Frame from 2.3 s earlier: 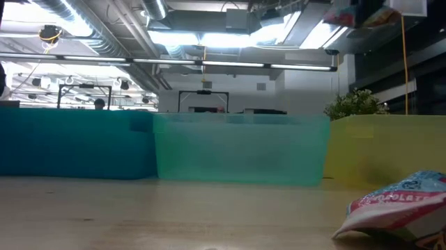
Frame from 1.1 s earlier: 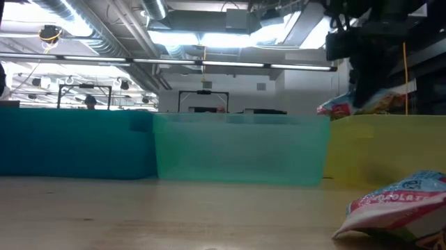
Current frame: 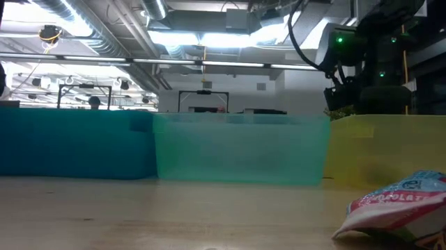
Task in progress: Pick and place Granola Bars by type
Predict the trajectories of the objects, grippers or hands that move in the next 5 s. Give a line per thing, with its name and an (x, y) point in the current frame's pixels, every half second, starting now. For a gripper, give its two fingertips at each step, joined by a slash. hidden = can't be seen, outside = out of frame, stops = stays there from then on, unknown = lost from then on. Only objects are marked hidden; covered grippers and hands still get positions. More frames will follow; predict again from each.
blue and pink granola bar: (404, 208) (404, 208) (404, 208) (404, 208) (404, 208) (404, 208) (404, 208) (404, 208) (404, 208) (404, 208) (407, 187)
robot's right gripper: (376, 157)/(375, 157) (377, 156)/(377, 157) (364, 140)/(363, 143) (387, 123)/(384, 127) outside outside outside outside/(348, 46) outside/(402, 170) outside/(385, 184) outside/(438, 192)

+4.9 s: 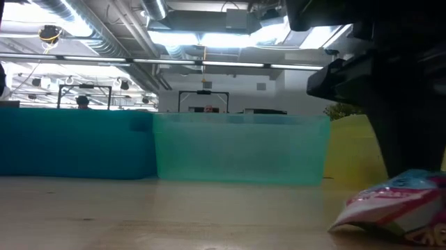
blue and pink granola bar: (404, 207) (417, 106) hidden hidden hidden hidden hidden hidden hidden (371, 12) (371, 42)
robot's right gripper: outside/(419, 192) outside outside outside outside outside outside outside outside (360, 1)/(358, 4) (362, 37)/(361, 41)

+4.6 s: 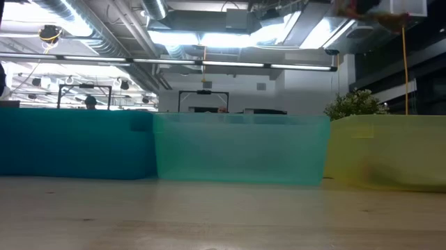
blue and pink granola bar: (371, 12) (371, 50) (375, 79) (378, 102) hidden hidden hidden hidden hidden hidden hidden
robot's left gripper: outside outside outside outside outside outside outside outside (222, 15)/(231, 5) (222, 36)/(227, 30) (219, 48)/(223, 44)
robot's right gripper: (361, 9)/(360, 12) (362, 43)/(361, 46) (363, 64)/(361, 67) (368, 104)/(367, 107) (380, 136)/(380, 138) (388, 150)/(387, 152) (371, 131)/(368, 137) (329, 77)/(325, 89) (298, 12)/(297, 19) outside outside

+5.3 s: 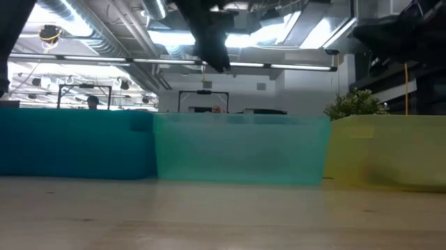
robot's left gripper: (223, 72)/(229, 68) (232, 107)/(239, 103) (227, 134)/(235, 131) (228, 148)/(237, 147) (226, 157)/(236, 157) (229, 157)/(234, 157) (233, 155)/(233, 155) (246, 129)/(246, 129) (249, 123)/(250, 123) (237, 83)/(237, 83) (235, 30)/(235, 30)
robot's right gripper: (355, 25)/(355, 26) (358, 54)/(358, 54) stops

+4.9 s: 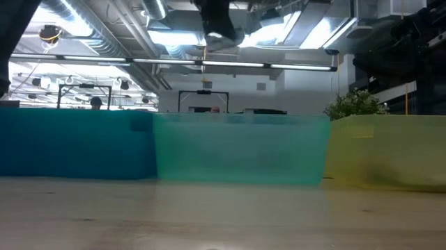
white and green granola bar: (224, 40) (224, 4) (240, 9) (256, 65) (258, 111) hidden hidden hidden hidden hidden hidden
robot's left gripper: (235, 39)/(235, 39) outside outside (269, 60)/(269, 60) (270, 111)/(270, 111) (258, 136)/(258, 136) (261, 136)/(261, 135) (257, 138)/(258, 137) (221, 101)/(222, 101) (262, 101)/(263, 99) (265, 129)/(268, 129)

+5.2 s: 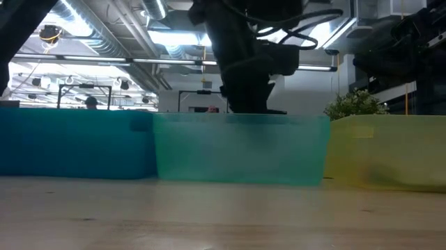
grey-white wrapped granola bar: hidden hidden hidden (173, 5) (160, 16) (139, 34) (123, 49) hidden hidden hidden hidden
robot's left gripper: (261, 139)/(265, 140) (254, 166)/(255, 169) (240, 106)/(240, 106) (198, 18)/(197, 17) outside (138, 29)/(137, 27) (127, 61)/(126, 60) (121, 104)/(120, 103) (101, 145)/(100, 145) (98, 153)/(96, 153) (124, 132)/(114, 132)

